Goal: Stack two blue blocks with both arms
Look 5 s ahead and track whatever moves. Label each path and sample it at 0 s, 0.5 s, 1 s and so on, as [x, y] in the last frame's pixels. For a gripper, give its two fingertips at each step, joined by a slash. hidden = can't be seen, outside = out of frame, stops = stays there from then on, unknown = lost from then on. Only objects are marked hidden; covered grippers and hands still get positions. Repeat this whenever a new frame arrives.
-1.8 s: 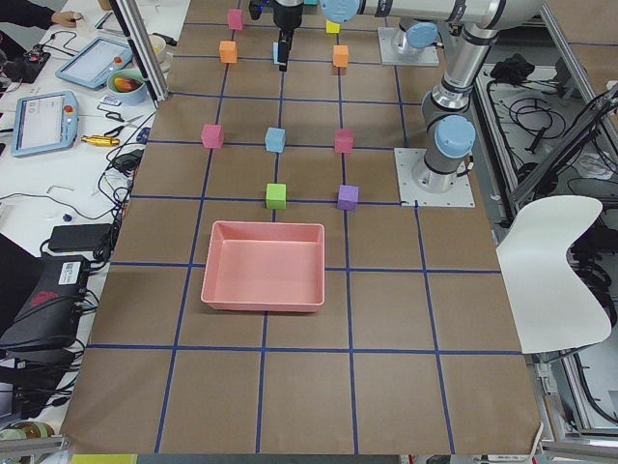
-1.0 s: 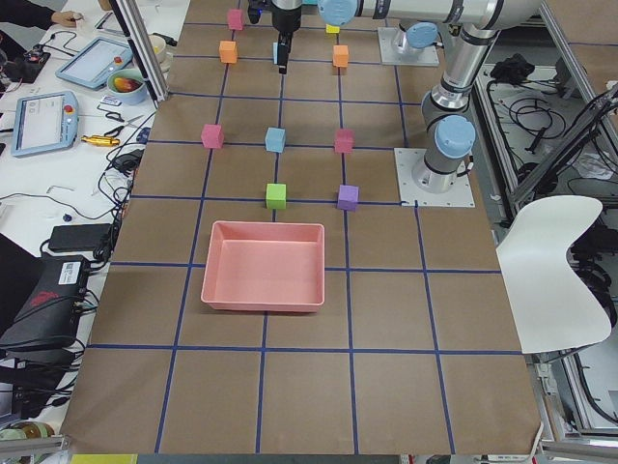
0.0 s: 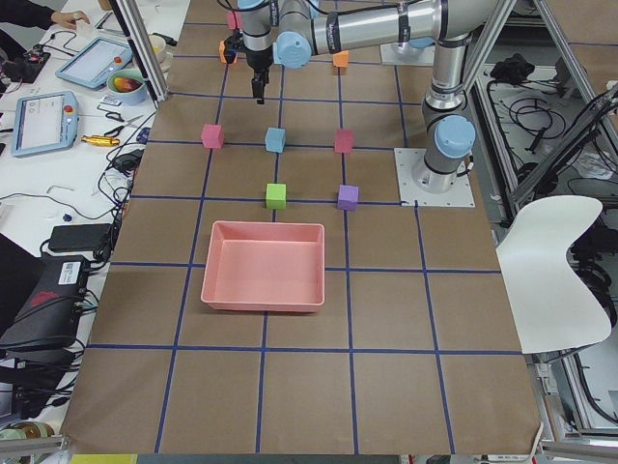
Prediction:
light blue block: [275, 139] [275, 139] [275, 139] [275, 139] [275, 139] [271, 135] [266, 131] [263, 125] [260, 119] [258, 113] [257, 112]
light blue block: [280, 53] [280, 53] [280, 53] [280, 53] [280, 53] [277, 50] [273, 46] [271, 60] [269, 74] [267, 88] [266, 90]
left gripper: [260, 104]/[261, 95] [262, 121]/[264, 110] [265, 137]/[267, 126] [267, 142]/[269, 131] [268, 145]/[270, 134] [264, 140]/[266, 130] [259, 134]/[261, 125] [256, 129]/[258, 119] [252, 123]/[255, 113] [249, 117]/[252, 108] [249, 116]/[251, 106]
right gripper: outside outside [272, 34]/[272, 26] [275, 43]/[275, 35] [279, 54]/[278, 46] [275, 52]/[275, 45] [271, 49]/[271, 42] [269, 63]/[269, 55] [266, 77]/[266, 69] [264, 91]/[264, 83] [263, 92]/[263, 83]

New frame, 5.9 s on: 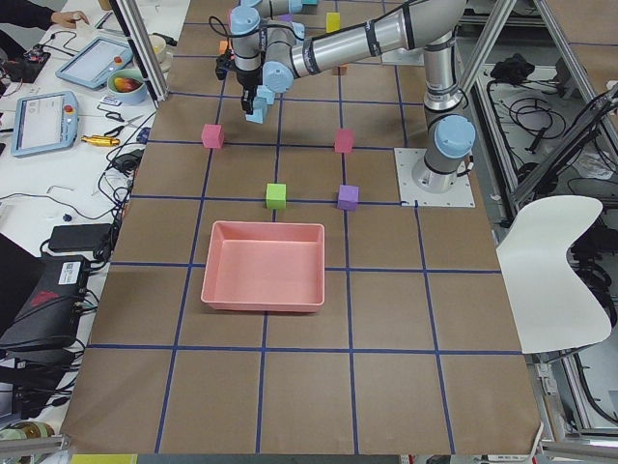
light blue block: [256, 110] [253, 94] [251, 78] [256, 79] [261, 79] stops
left gripper: [248, 114]/[250, 104] [246, 98]/[248, 88] [245, 83]/[246, 73] [250, 84]/[251, 74] [254, 84]/[255, 74] [257, 85]/[257, 74] [259, 85]/[259, 74] [254, 78]/[254, 68] [250, 71]/[250, 61] [254, 71]/[254, 61] [260, 72]/[261, 62]

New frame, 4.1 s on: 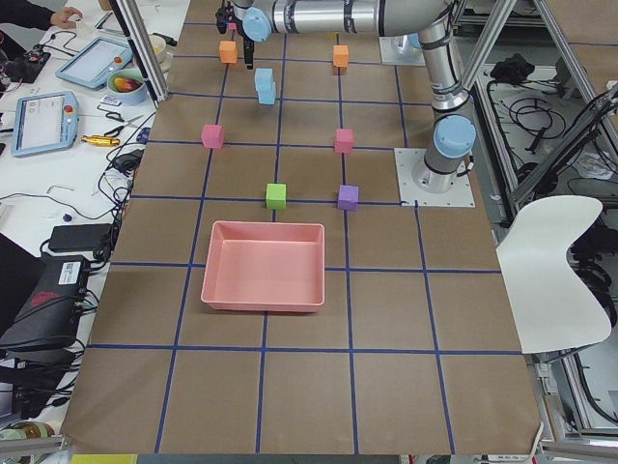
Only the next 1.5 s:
left gripper: [249, 70]/[249, 60] [255, 71]/[256, 61] [261, 72]/[262, 63] [267, 73]/[268, 64]

